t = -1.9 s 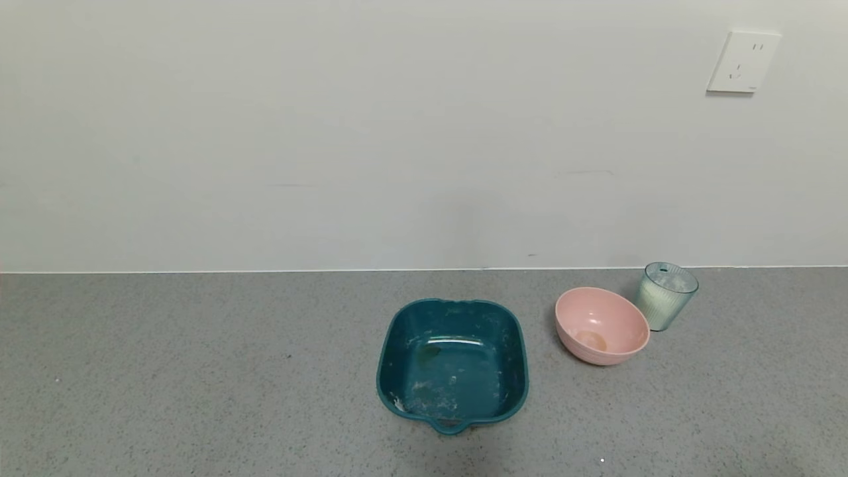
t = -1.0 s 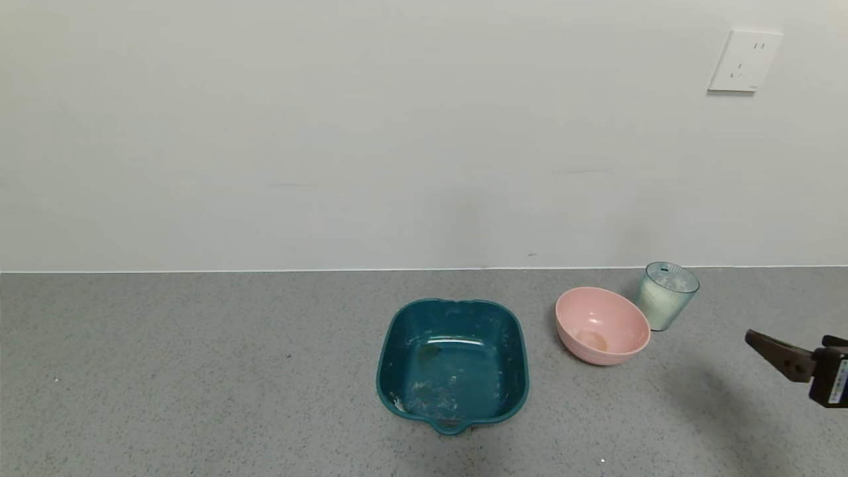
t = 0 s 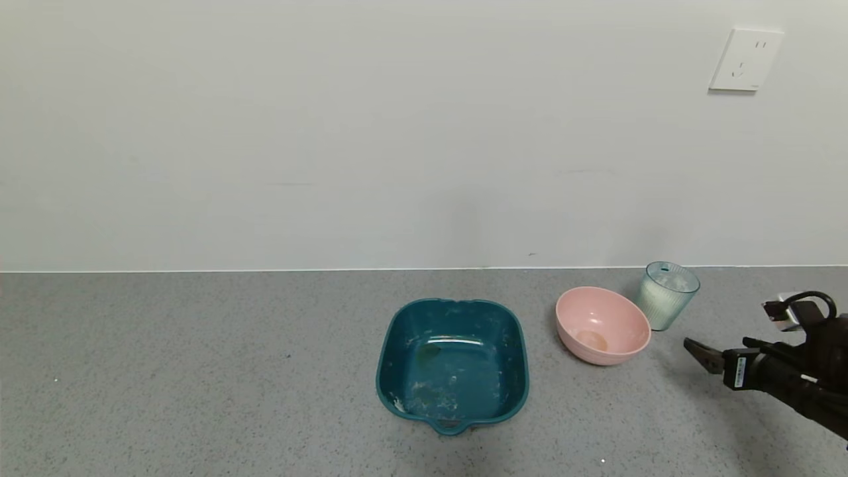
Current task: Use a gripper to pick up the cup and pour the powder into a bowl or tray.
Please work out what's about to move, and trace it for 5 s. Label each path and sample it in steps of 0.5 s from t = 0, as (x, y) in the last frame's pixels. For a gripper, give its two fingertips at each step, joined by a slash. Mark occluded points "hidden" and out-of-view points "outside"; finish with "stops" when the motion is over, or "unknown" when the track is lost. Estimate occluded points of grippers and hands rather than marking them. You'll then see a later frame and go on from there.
clear ribbed cup of white powder: (665, 295) (665, 295) (665, 295) (665, 295) (665, 295) (665, 295) (665, 295) (666, 295) (672, 289) (688, 272) (703, 256)
robot's right gripper: (690, 343)/(746, 341) (669, 339)/(720, 336) (658, 322)/(706, 318) (648, 310)/(695, 306) (641, 307)/(686, 302) (634, 301)/(678, 296) (632, 299)/(675, 294) (636, 298)/(670, 294) (639, 299)/(674, 295) (654, 293)/(691, 290) (677, 268)/(718, 263)

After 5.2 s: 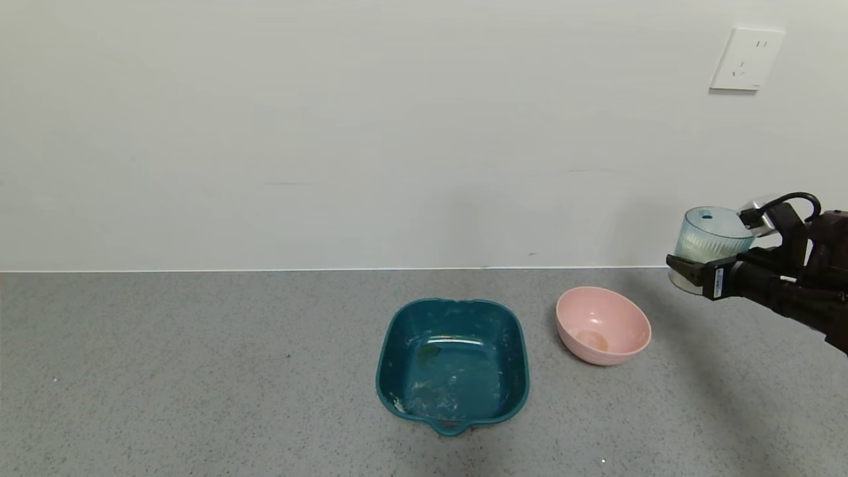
clear ribbed cup of white powder: (709, 249) (658, 242) (598, 255) (556, 272) (536, 274) (522, 280) (518, 288) (516, 292) (514, 292) (511, 292) (507, 293)
robot's right gripper: (673, 259)/(715, 249) (626, 254)/(669, 235) (571, 273)/(609, 245) (548, 296)/(580, 262) (531, 293)/(556, 254) (528, 295)/(546, 255) (532, 298)/(539, 255) (533, 303)/(531, 260) (534, 303)/(524, 261) (533, 301)/(517, 260) (529, 300)/(510, 261)

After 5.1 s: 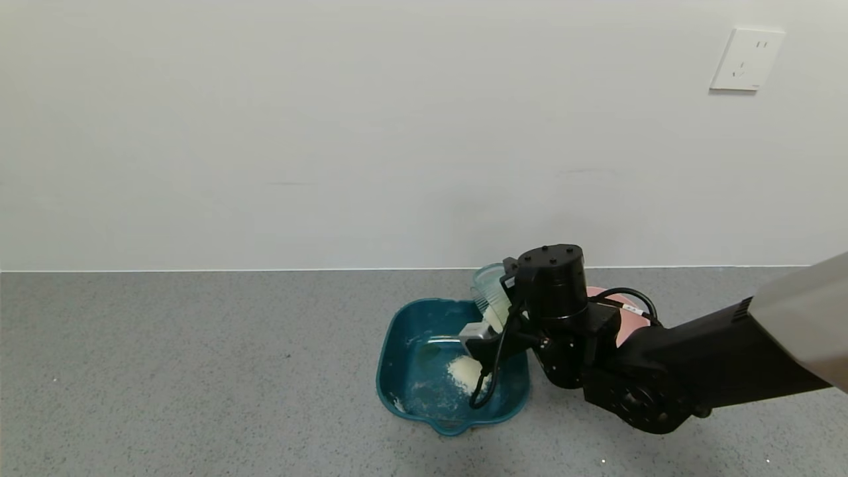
robot's right gripper: (530, 300)/(510, 261) (533, 298)/(511, 260) (533, 297)/(510, 259) (532, 297)/(509, 260) (532, 297)/(510, 259) (535, 299)/(513, 261) (535, 295)/(514, 257) (530, 297)/(508, 259) (529, 299)/(507, 261) (531, 297)/(510, 258) (533, 316)/(528, 272)

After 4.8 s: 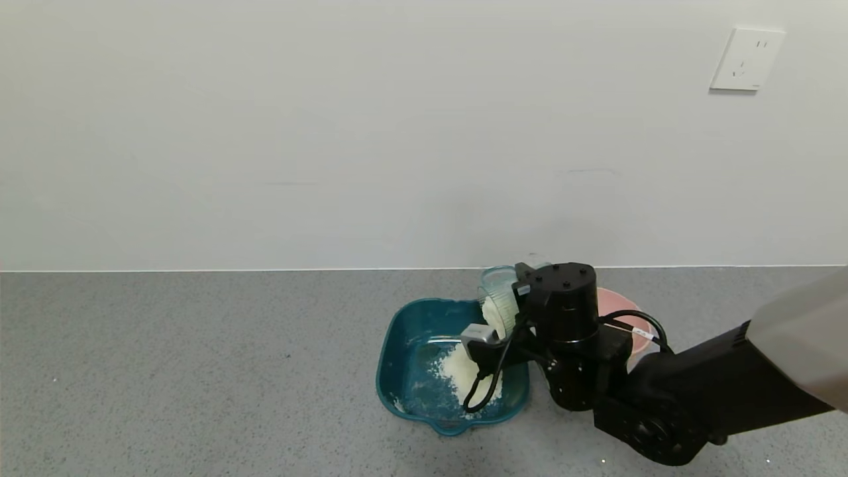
clear ribbed cup of white powder: (515, 297) (531, 287) (548, 272) (581, 253) (637, 243) (692, 245) (717, 256) (707, 277) (694, 293) (687, 303) (687, 307)
robot's right gripper: (533, 308)/(520, 266) (533, 318)/(540, 272) (541, 300)/(570, 259) (554, 277)/(601, 251) (609, 249)/(664, 244) (655, 247)/(707, 250) (685, 253)/(735, 259) (676, 278)/(723, 283) (667, 293)/(711, 298) (659, 301)/(706, 306) (659, 302)/(711, 308)

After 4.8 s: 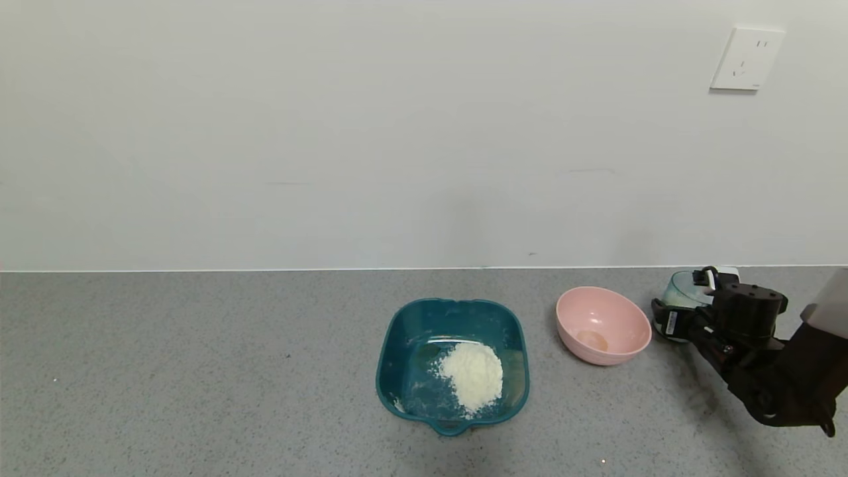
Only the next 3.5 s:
robot's right gripper: (658, 301)/(709, 307) (662, 302)/(716, 307) (691, 299)/(753, 304) (780, 320)/outside outside outside outside outside

